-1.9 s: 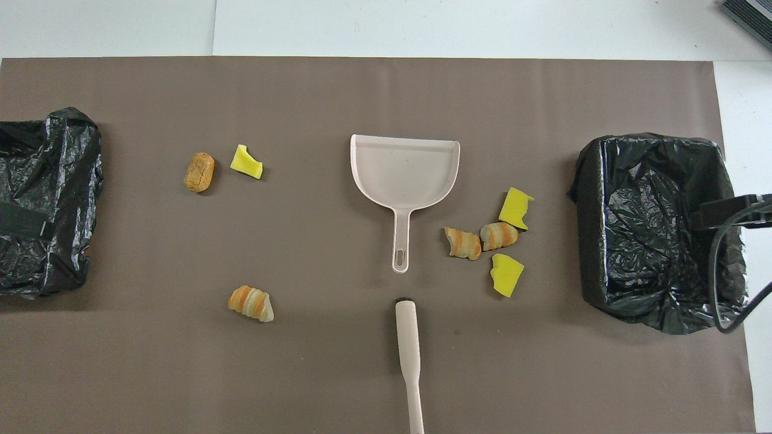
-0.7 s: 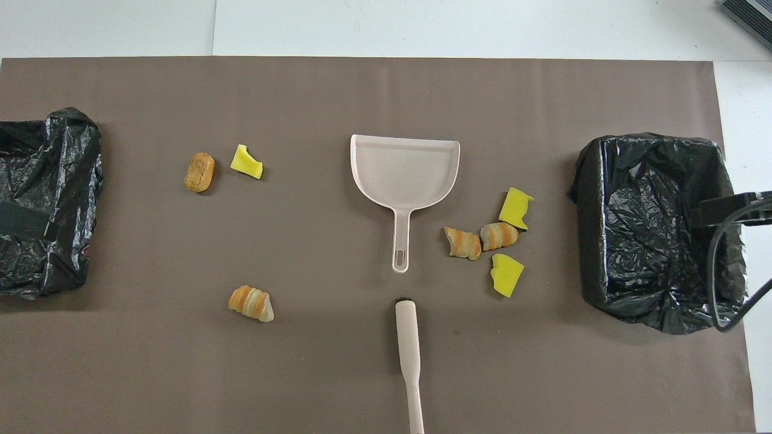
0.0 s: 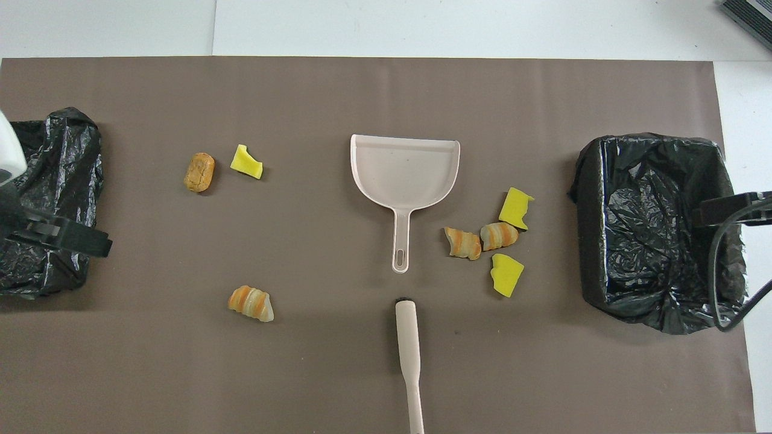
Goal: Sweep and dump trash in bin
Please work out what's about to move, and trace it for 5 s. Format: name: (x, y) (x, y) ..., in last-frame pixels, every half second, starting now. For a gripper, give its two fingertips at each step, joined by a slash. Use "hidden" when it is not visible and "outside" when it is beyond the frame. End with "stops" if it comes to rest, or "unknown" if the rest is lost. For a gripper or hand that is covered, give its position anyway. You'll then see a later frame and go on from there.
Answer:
beige hand brush: (410, 368) (410, 368) (410, 368) (410, 368) (410, 368) (410, 368) (412, 369) (405, 370) (366, 341) (326, 284) (267, 207)
left gripper: (112, 239)/(109, 256) (234, 278)/(228, 296) (345, 315)/(339, 334) (396, 356)/(398, 369) (401, 395)/(420, 398) (407, 402)/(422, 402) (406, 404)/(418, 404) (399, 404)/(411, 404) (360, 373)/(372, 373) (317, 315)/(328, 317) (249, 235)/(261, 240)
right gripper: (692, 210)/(695, 227) (692, 210)/(695, 227) (668, 210)/(672, 228) (627, 197)/(631, 215) (589, 177)/(593, 196) (471, 144)/(478, 162) (382, 169)/(406, 171) (386, 194)/(413, 194) (391, 221)/(413, 221) (393, 224)/(411, 224) (395, 227)/(408, 227)

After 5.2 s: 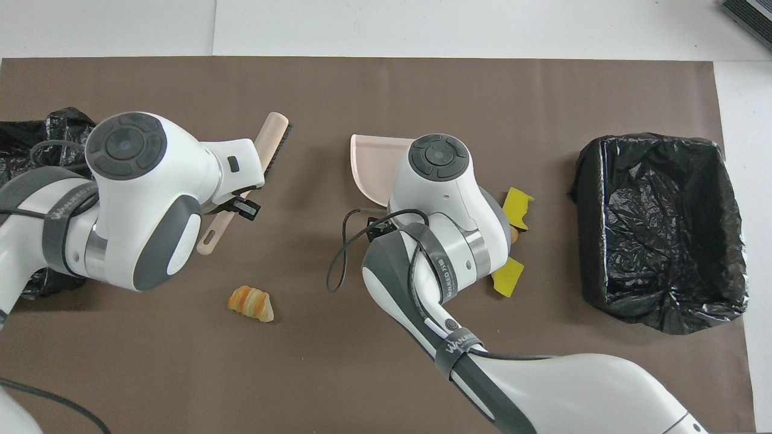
beige dustpan: (404, 183) (397, 183) (410, 203) (392, 255) (391, 283) (389, 290) (387, 298) (380, 300) (374, 303) stops
beige hand brush: (246, 180) (190, 120) (189, 128) (197, 160) (206, 197) (232, 255) (206, 265) (184, 292) (209, 304) (276, 316) (308, 325)
brown oval bread roll: hidden (200, 172) (200, 172) (204, 191) (212, 227) (227, 278) (225, 277) (226, 277) (250, 276) (302, 278) (338, 289)
yellow sponge piece: hidden (246, 163) (246, 163) (250, 178) (258, 210) (274, 265) (274, 265) (274, 265) (289, 266) (325, 269) (359, 275)
striped croissant piece: (251, 303) (251, 303) (251, 303) (251, 303) (251, 303) (251, 303) (251, 303) (251, 303) (268, 311) (302, 329) (314, 336)
left gripper: (226, 206)/(236, 213) (152, 140)/(160, 150) (148, 142)/(154, 152) (157, 172)/(162, 182) (166, 208)/(171, 218) (192, 271)/(199, 281) (176, 285)/(185, 293) (170, 307)/(181, 311) (202, 319)/(214, 321) (269, 334)/(281, 334) (299, 345)/(311, 346)
right gripper: (396, 228)/(408, 228) (391, 228)/(403, 228) (449, 254)/(459, 246) (449, 286)/(453, 276) (452, 300)/(454, 289) (446, 304)/(447, 294) (440, 310)/(442, 299) (431, 312)/(432, 301) (425, 315)/(426, 304) stops

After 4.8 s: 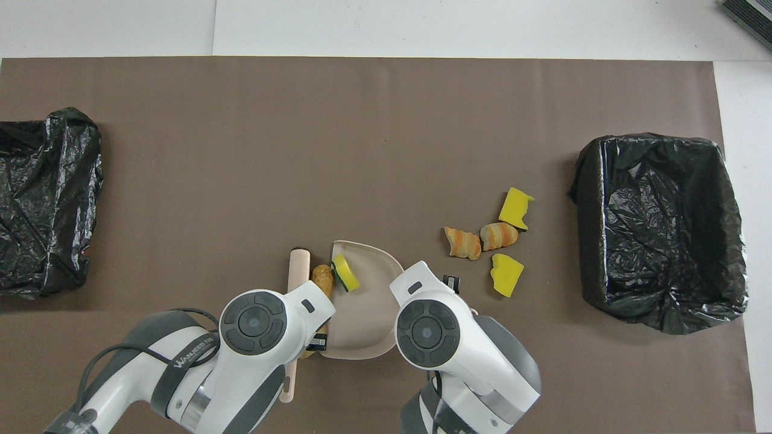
beige dustpan: (374, 303) (374, 303) (374, 303) (374, 303) (374, 303) (374, 303) (379, 299) (446, 261) (620, 223) (707, 225) (769, 229)
beige hand brush: (294, 321) (333, 333) (285, 355) (290, 367) (318, 368) (332, 368) (307, 369) (312, 387) (342, 406) (348, 405) (351, 403)
brown oval bread roll: (322, 285) (365, 298) (364, 299) (364, 299) (366, 298) (367, 297) (372, 293) (435, 256) (607, 218) (695, 219) (757, 223)
yellow sponge piece: (345, 272) (384, 278) (385, 278) (385, 278) (385, 278) (385, 278) (391, 275) (460, 242) (635, 206) (719, 204) (771, 206)
striped croissant piece: (314, 336) hidden (335, 336) (335, 336) (353, 333) (368, 330) (371, 327) (425, 292) (589, 259) (678, 259) (744, 260)
left gripper: (286, 340)/(298, 341) (323, 353)/(335, 356) (276, 373)/(288, 376) (283, 389)/(295, 390) (314, 392)/(326, 391) (327, 391)/(339, 391) (302, 394)/(314, 394) (310, 417)/(322, 415) (341, 433)/(353, 433) (346, 433)/(358, 433) (348, 433)/(360, 433)
right gripper: (425, 315)/(426, 304) (425, 315)/(426, 304) (425, 315)/(426, 304) (425, 315)/(426, 304) (425, 315)/(426, 304) (425, 315)/(426, 304) (431, 312)/(433, 301) (514, 292)/(517, 279) (716, 278)/(724, 258) outside outside

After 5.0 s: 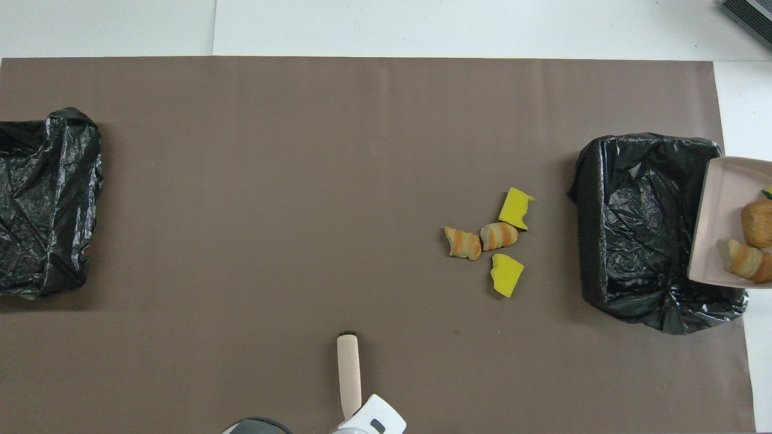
beige dustpan: (771, 229) (771, 223) (771, 229) (771, 229) (667, 171) (566, 159) (471, 159) (387, 170) (372, 171) stops
brown oval bread roll: (760, 223) (756, 221) (691, 243) stops
yellow sponge piece: (771, 206) (771, 201) (692, 214) stops
striped croissant piece: (747, 260) (753, 260) (693, 276) (700, 276) stops
left gripper: (347, 433)/(359, 433) (347, 433)/(359, 433) (346, 424)/(371, 426) (349, 354)/(349, 370) (254, 287)/(248, 307) (189, 255)/(183, 275) (134, 230)/(129, 249) (116, 222)/(113, 241) (115, 221)/(111, 240) (104, 220)/(100, 238) (93, 216)/(91, 235)
right gripper: outside outside outside outside (708, 230)/(721, 218) (599, 222)/(612, 216) (467, 213)/(480, 213) (378, 222)/(390, 222) (362, 220)/(377, 220) (359, 224)/(382, 224) (352, 313)/(377, 313)

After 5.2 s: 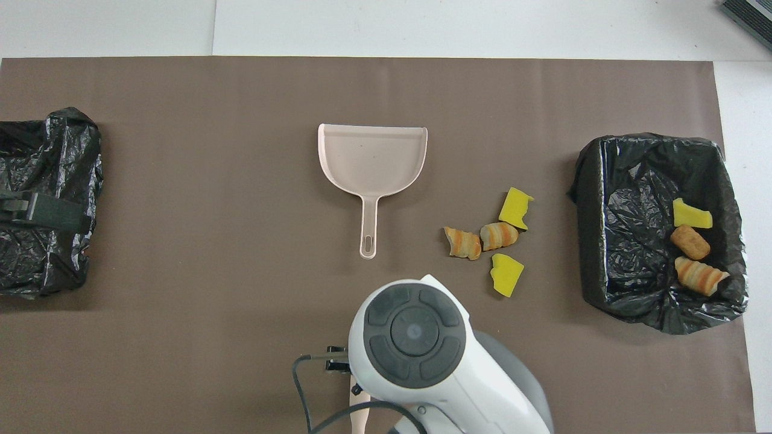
beige dustpan: (372, 171) (372, 171) (372, 171) (372, 171) (372, 171) (372, 171) (372, 171) (371, 172) (369, 172) (354, 192) (331, 233)
beige hand brush: (359, 404) (359, 404) (359, 404) (359, 404) (359, 404) (372, 405) (433, 388) (507, 334) (560, 258) (537, 262) (497, 277)
striped croissant piece: (462, 244) (462, 244) (462, 244) (462, 244) (462, 244) (462, 244) (462, 244) (462, 244) (462, 244) (454, 248) (438, 256)
striped croissant piece: (498, 235) (498, 235) (498, 235) (498, 235) (498, 235) (498, 235) (498, 235) (498, 235) (498, 235) (485, 247) (461, 267)
yellow sponge piece: (515, 207) (515, 207) (515, 207) (515, 207) (515, 207) (515, 207) (515, 207) (515, 207) (515, 207) (498, 215) (468, 228)
yellow sponge piece: (507, 275) (507, 275) (507, 275) (507, 275) (507, 275) (507, 275) (507, 275) (507, 275) (507, 275) (499, 282) (486, 293)
left gripper: (90, 215)/(88, 234) (85, 213)/(82, 232) (88, 205)/(86, 224) (169, 186)/(166, 205) (308, 163)/(304, 183) (359, 176)/(356, 194) (385, 197)/(372, 206) (378, 209)/(360, 209) (367, 212)/(356, 209) (337, 220)/(331, 222) (288, 238)/(290, 249)
right gripper: (349, 360)/(374, 360) (348, 431)/(373, 431) outside outside outside outside (479, 430)/(491, 429) (509, 386)/(522, 384) (567, 302)/(579, 299) (542, 301)/(554, 297) (498, 309)/(510, 307)

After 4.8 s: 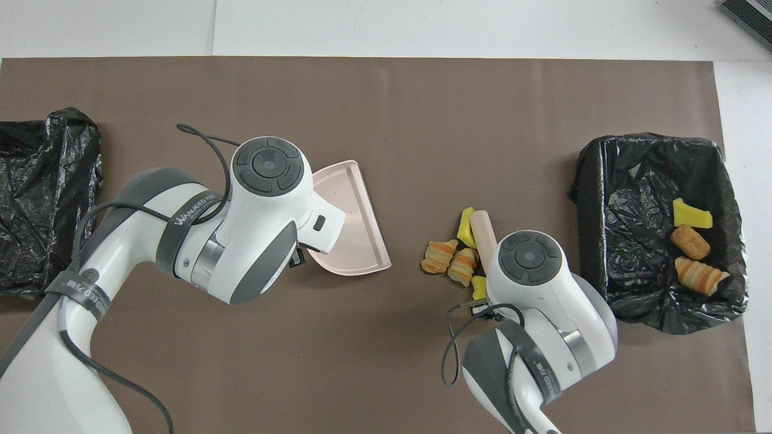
beige dustpan: (330, 225) (333, 246) (340, 278) (342, 278) (343, 278) (346, 278) (345, 283) (343, 288) (341, 289) (339, 287) (331, 281)
beige hand brush: (496, 277) (498, 276) (525, 279) (471, 293) (426, 310) (436, 320) (496, 362) (431, 355) (387, 347) (381, 344) (416, 345)
striped croissant piece: (439, 256) (436, 258) (435, 258) (420, 262) (372, 280) (347, 289) (345, 292) (341, 296) (335, 287) (331, 280) (320, 272)
striped croissant piece: (462, 266) (460, 269) (459, 270) (443, 278) (396, 294) (373, 307) (366, 314) (360, 320) (341, 316) (331, 313) (324, 306)
yellow sponge piece: (468, 228) (467, 229) (465, 229) (445, 234) (395, 250) (370, 261) (368, 268) (365, 273) (363, 276) (362, 275) (354, 269)
yellow sponge piece: (486, 293) (486, 294) (483, 297) (473, 304) hidden (454, 322) (449, 322) (402, 323) (363, 316) (352, 312) (351, 307)
left gripper: (287, 231)/(289, 242) (289, 251)/(292, 261) (296, 281)/(299, 292) (296, 281)/(298, 292) (297, 281)/(299, 291) (299, 279)/(300, 289) (298, 280)/(299, 291) (297, 282)/(297, 293) (295, 283)/(295, 293) (294, 281)/(294, 292) (281, 275)/(281, 286)
right gripper: (498, 310)/(510, 307) (498, 307)/(510, 305) (523, 307)/(535, 305) (470, 322)/(482, 321) (424, 340)/(436, 339) (433, 349)/(446, 348) (492, 390)/(504, 390) (423, 384)/(435, 386) (378, 377)/(390, 379) (372, 375)/(384, 376) (416, 386)/(428, 385)

